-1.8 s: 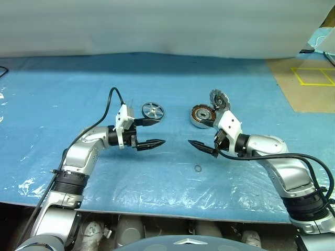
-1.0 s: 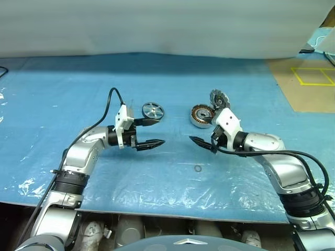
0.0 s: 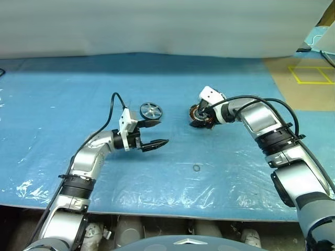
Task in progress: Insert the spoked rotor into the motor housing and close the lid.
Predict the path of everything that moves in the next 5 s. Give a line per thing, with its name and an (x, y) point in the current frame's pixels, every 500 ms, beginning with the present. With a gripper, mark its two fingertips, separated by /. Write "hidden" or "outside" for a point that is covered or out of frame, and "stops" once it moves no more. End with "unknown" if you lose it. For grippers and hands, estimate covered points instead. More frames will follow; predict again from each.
motor housing with copper coils: (202, 116) (202, 116) (200, 116) (198, 119) (187, 127) (177, 140) (175, 143) stops
round silver motor lid: (217, 100) (217, 100) (215, 100) (214, 102) (200, 107) (183, 118) (180, 120) (180, 120) (179, 120) stops
left gripper: (161, 122)/(169, 140) (162, 123)/(170, 142) (163, 122)/(171, 141) (163, 122)/(171, 142) (165, 122)/(173, 141) (159, 120)/(167, 138) (156, 122)/(164, 141) (155, 126)/(162, 146) (155, 132)/(161, 154) (156, 142)/(158, 167) (154, 143)/(155, 167)
right gripper: (198, 111)/(189, 124) (199, 115)/(193, 128) (198, 115)/(192, 130) (198, 119)/(192, 132) (187, 125)/(183, 137) (177, 138)/(179, 150) (182, 139)/(183, 155) (191, 136)/(190, 158) (200, 139)/(196, 163) (198, 153)/(193, 175) (194, 156)/(189, 179)

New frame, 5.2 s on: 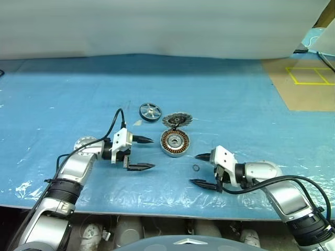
small thin metal ring: (196, 168) (198, 165) (193, 145) (181, 138) (174, 139) stops
left gripper: (154, 142)/(155, 165) (152, 144)/(153, 167) (159, 134)/(162, 157) (159, 131)/(162, 154) (156, 131)/(160, 155) (156, 130)/(160, 154) (155, 132)/(159, 155) stops
right gripper: (194, 157)/(189, 180) (197, 162)/(195, 168) (193, 141)/(191, 148) (181, 134)/(179, 142) (174, 135)/(173, 142) (175, 136)/(173, 143) (174, 136)/(173, 143) (174, 136)/(173, 143) (174, 135)/(173, 144) (174, 134)/(171, 147) (172, 136)/(171, 140)

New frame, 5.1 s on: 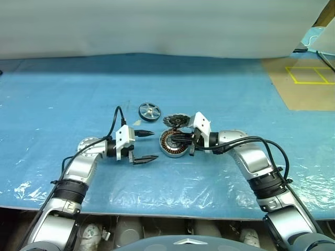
left gripper: (155, 133)/(159, 156) (154, 134)/(158, 157) (154, 135)/(158, 157) (154, 135)/(158, 158) (155, 135)/(159, 157) (155, 135)/(159, 157) (155, 135)/(159, 157) (155, 135)/(158, 157) (154, 136)/(159, 158) (156, 133)/(160, 155) (146, 120)/(153, 140)
right gripper: (171, 136)/(171, 139) (172, 139)/(172, 141) (173, 141)/(173, 144) (171, 141)/(171, 144) (170, 138)/(170, 140) (171, 137)/(171, 139) (171, 138)/(171, 141) (169, 138)/(169, 141) (170, 140)/(170, 142) (171, 140)/(171, 143) (180, 141)/(180, 144)

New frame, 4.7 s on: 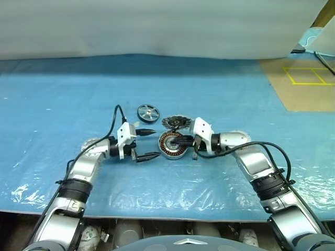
spoked rotor: (150, 112) (150, 112) (152, 112) (153, 113) (153, 113) (153, 114) (153, 115) (152, 116) (151, 117) (152, 122) (154, 130)
left gripper: (157, 131)/(161, 153) (139, 112)/(148, 131) (143, 109)/(149, 123) (148, 105)/(151, 115) (153, 106)/(155, 117) (154, 110)/(155, 122) (153, 112)/(154, 123) (153, 113)/(153, 121) (153, 114)/(153, 118) (154, 118)/(153, 121) (155, 125)/(154, 129)
right gripper: (172, 139)/(172, 142) (186, 142)/(185, 145) (188, 140)/(188, 142) (190, 137)/(190, 139) (191, 137)/(190, 140) (190, 136)/(189, 138) (191, 131)/(190, 134) (192, 132)/(191, 134) stops

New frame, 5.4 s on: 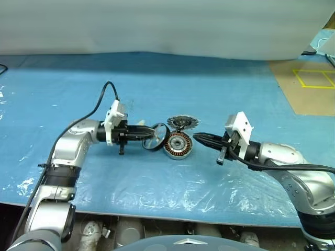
spoked rotor: (156, 137) (174, 136) (174, 136) (171, 137) (175, 136) (176, 139) stops
left gripper: (155, 131)/(154, 135) (173, 131)/(172, 135) (174, 132)/(173, 136) (172, 132)/(171, 136) (174, 130)/(173, 134) (176, 134)/(176, 138) (172, 131)/(173, 139) (168, 128)/(170, 140) (159, 125)/(163, 136) (156, 122)/(160, 133) (156, 117)/(160, 128)
right gripper: (193, 135)/(193, 137) (195, 141)/(195, 143) (196, 141)/(196, 143) (197, 140)/(197, 142) (197, 140)/(197, 142) (196, 140)/(196, 142) (194, 141)/(193, 143) (192, 142)/(191, 144) (181, 140)/(181, 142) (174, 135)/(174, 138) (183, 134)/(182, 137)

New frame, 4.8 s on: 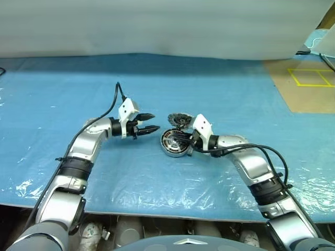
round silver motor lid: (182, 121) (182, 121) (180, 123) (178, 128) (175, 136) (174, 140) (174, 139) (174, 140) (174, 140) (173, 139) (174, 133)
left gripper: (155, 116)/(160, 127) (156, 119)/(160, 130) (154, 121)/(158, 133) (150, 124)/(153, 137) (148, 127)/(149, 140) (148, 129)/(149, 142) stops
right gripper: (173, 135)/(173, 138) (197, 133)/(197, 136) (204, 130)/(203, 132) (189, 128)/(188, 130) (178, 132)/(178, 135) (174, 134)/(173, 137) (174, 123)/(170, 133) (176, 121)/(167, 141) (176, 126)/(169, 144) (174, 129)/(169, 145) (175, 123)/(168, 138)

